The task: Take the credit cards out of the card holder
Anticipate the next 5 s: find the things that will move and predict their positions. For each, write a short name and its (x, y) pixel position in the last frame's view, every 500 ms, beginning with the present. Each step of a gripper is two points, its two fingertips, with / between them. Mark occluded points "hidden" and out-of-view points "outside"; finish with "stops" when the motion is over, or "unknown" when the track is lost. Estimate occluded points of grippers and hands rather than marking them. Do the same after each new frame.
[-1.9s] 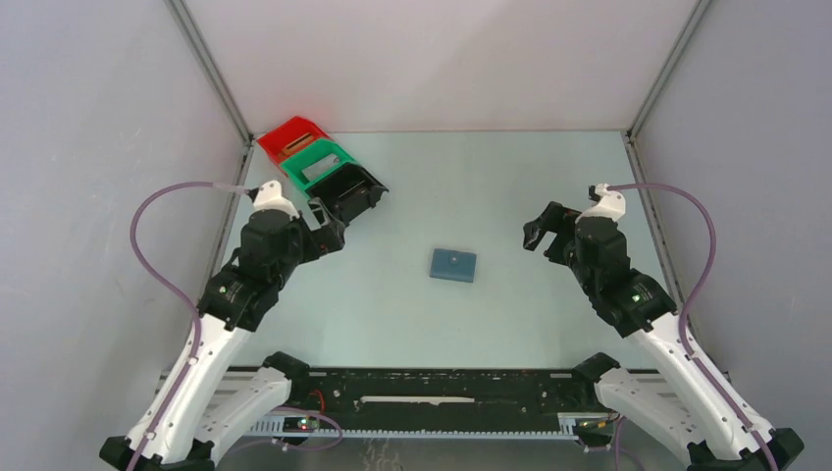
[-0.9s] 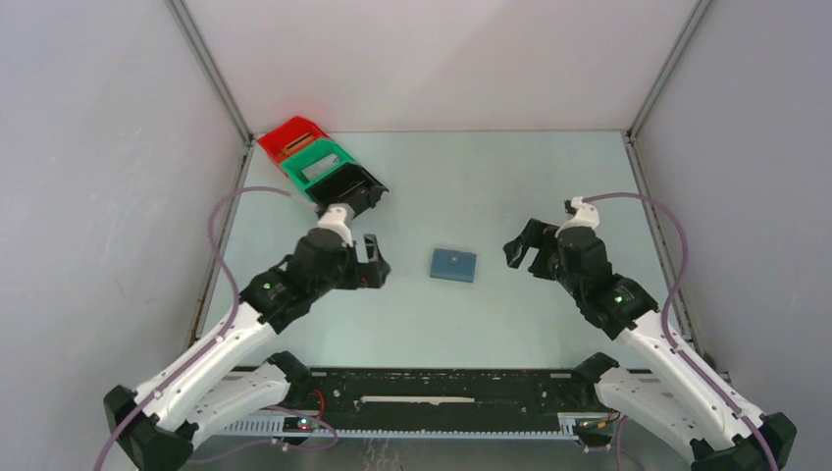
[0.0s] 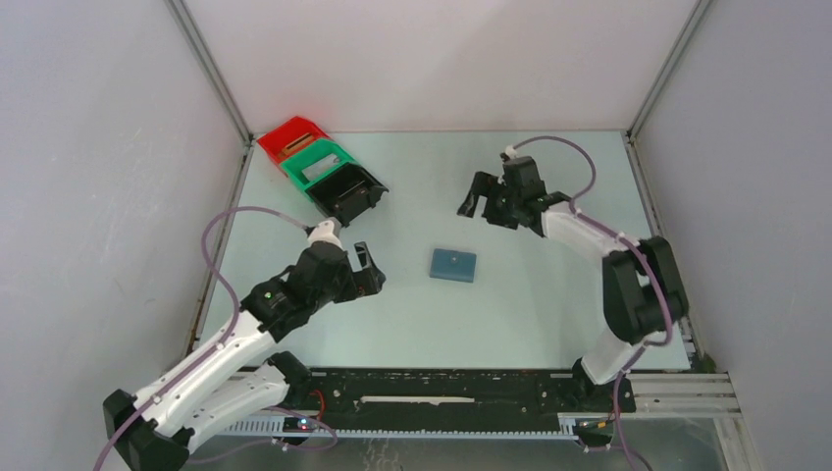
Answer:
blue card holder: (454, 265) (438, 288) (432, 295) (432, 296) (432, 296) (445, 294) (455, 293) (442, 288) (440, 288) (445, 290) (455, 294)
robot's left gripper: (348, 283)/(382, 276) (345, 286)/(380, 278) (354, 288)/(387, 281) (351, 289)/(384, 278) (349, 289)/(383, 279) (362, 292)/(396, 287) (383, 275)/(419, 274) (369, 273)/(405, 270) (381, 275)/(415, 272) (390, 275)/(423, 272) (394, 277)/(427, 275)
robot's right gripper: (460, 213)/(488, 221) (425, 269)/(451, 271) (431, 293)/(462, 290) (428, 289)/(444, 283) (439, 283)/(439, 283) (468, 275)/(468, 275) (479, 287)/(479, 287) (461, 278)/(461, 278) (468, 273)/(468, 273) (491, 285)/(491, 285) (509, 300)/(512, 301)

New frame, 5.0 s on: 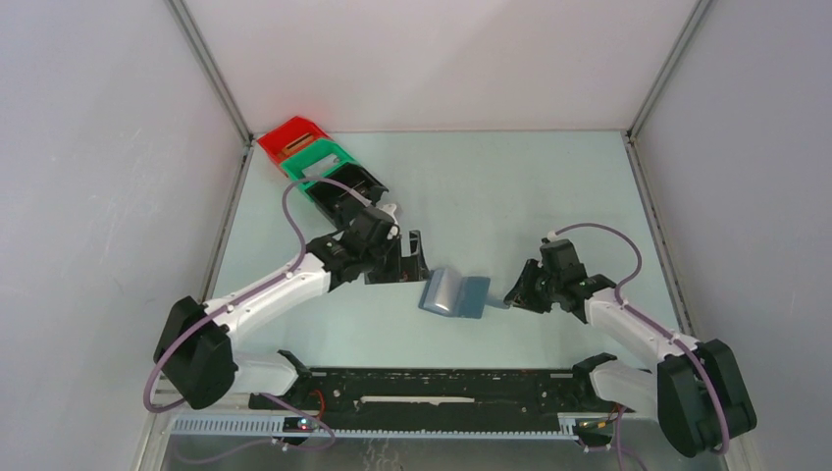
robot's left gripper: (396, 278)/(428, 276) (406, 281)/(437, 276) (394, 272)/(423, 262) (382, 272)/(411, 260) (411, 282)/(440, 277) (433, 280)/(461, 276) (447, 286)/(474, 283) (438, 284)/(467, 282) (449, 286)/(477, 284) (477, 295)/(502, 292) (483, 299)/(507, 295)
robot's right gripper: (507, 299)/(514, 302) (485, 267)/(496, 270) (443, 270)/(452, 271) (442, 279)/(447, 280) (483, 301)/(487, 303) (489, 301)/(492, 303) (489, 301)/(491, 303) (491, 302)/(493, 303) (492, 302)/(494, 303) (502, 297)/(504, 299) (500, 304)/(501, 305)

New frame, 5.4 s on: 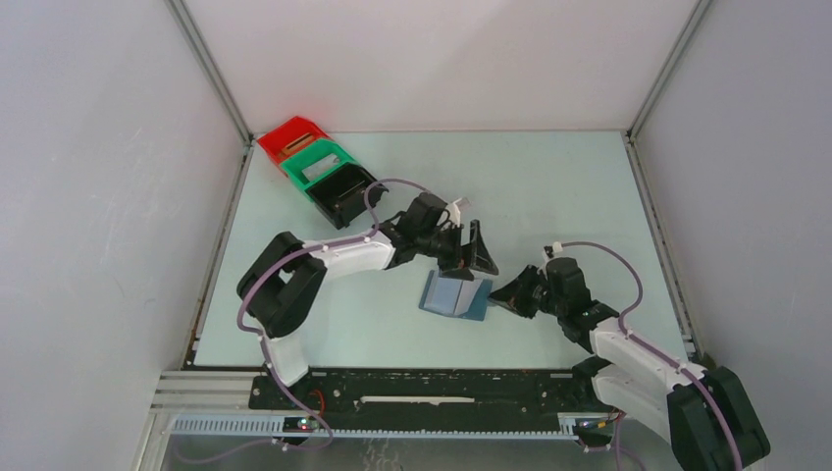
robot's left gripper: (475, 278)/(497, 272) (451, 273)/(474, 265) (429, 277)/(454, 269) (433, 285)/(458, 278) (435, 290)/(461, 283) (444, 290)/(470, 285) (431, 290)/(460, 285) (438, 291)/(466, 288) stops
robot's right gripper: (490, 296)/(490, 296) (477, 287)/(478, 287) (459, 280)/(460, 280) (487, 301)/(487, 301) stops

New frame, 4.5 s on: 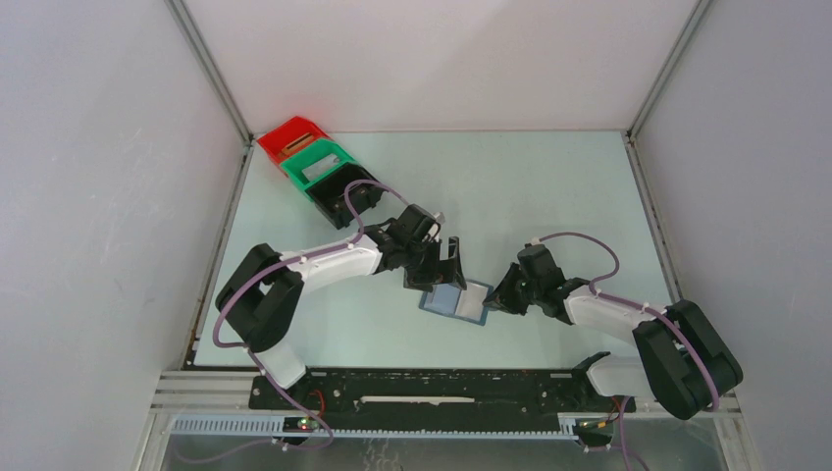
robot's left gripper: (434, 290)/(465, 287) (438, 290)/(469, 287) (437, 291)/(467, 289) (454, 297)/(482, 294) (468, 309)/(495, 307) (446, 271)/(473, 267) (428, 281)/(457, 275) (447, 291)/(476, 290) (462, 291)/(488, 285) stops
robot's right gripper: (485, 302)/(485, 302) (486, 302)/(486, 302) (486, 302)/(486, 302) (487, 302)/(487, 302) (502, 292)/(504, 294) (492, 293)/(494, 294) (486, 297)/(488, 298) (480, 288)/(482, 289) (486, 297)/(487, 298) stops

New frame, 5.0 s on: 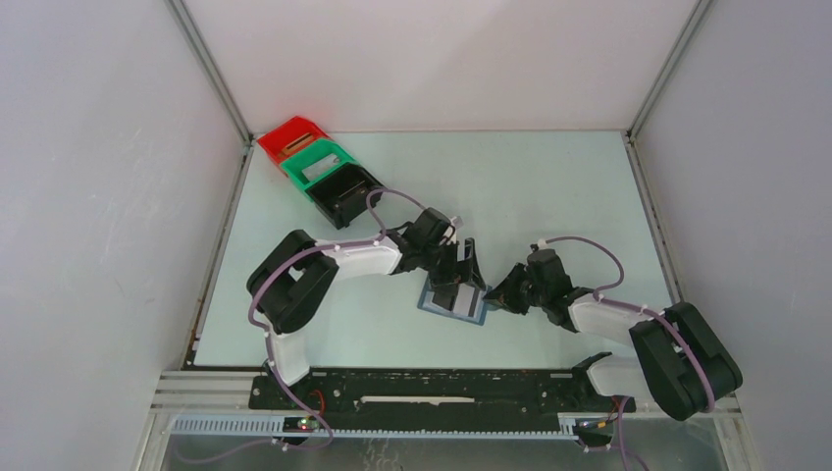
robot's left gripper: (457, 292)/(483, 287) (451, 292)/(478, 289) (406, 277)/(436, 269) (415, 284)/(443, 276) (430, 288)/(455, 277) (458, 291)/(482, 282) (468, 280)/(493, 273) (433, 279)/(463, 278) (396, 285)/(426, 282) (390, 272)/(421, 267) (387, 269)/(419, 263)
robot's right gripper: (486, 297)/(487, 298) (488, 299)/(489, 299) (486, 290)/(488, 291) (477, 298)/(479, 299) (474, 297)/(476, 298) (480, 296)/(482, 297) (497, 290)/(499, 292) (483, 298)/(486, 299) (468, 296)/(472, 298) (459, 302)/(465, 305) (439, 297)/(446, 299)

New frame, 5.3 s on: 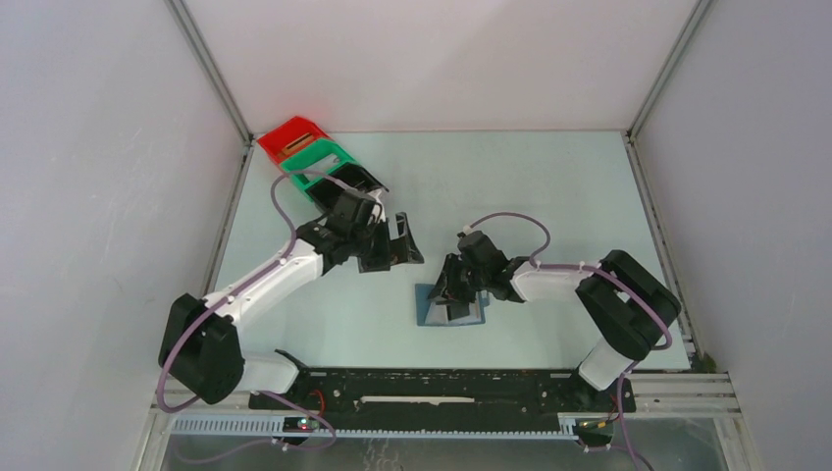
robot's left gripper: (391, 267)/(421, 260) (402, 272)/(428, 261) (403, 270)/(430, 264) (469, 276)/(497, 280) (482, 298)/(510, 303) (467, 305)/(496, 313) (426, 293)/(456, 297) (423, 301)/(451, 300) (423, 300)/(450, 296) stops
robot's right gripper: (428, 298)/(436, 301) (430, 292)/(442, 296) (451, 281)/(463, 285) (523, 275)/(533, 284) (534, 288)/(543, 298) (531, 288)/(540, 297) (482, 301)/(492, 308) (465, 296)/(473, 302) (457, 298)/(465, 303) (460, 291)/(468, 297) (460, 298)/(469, 303)

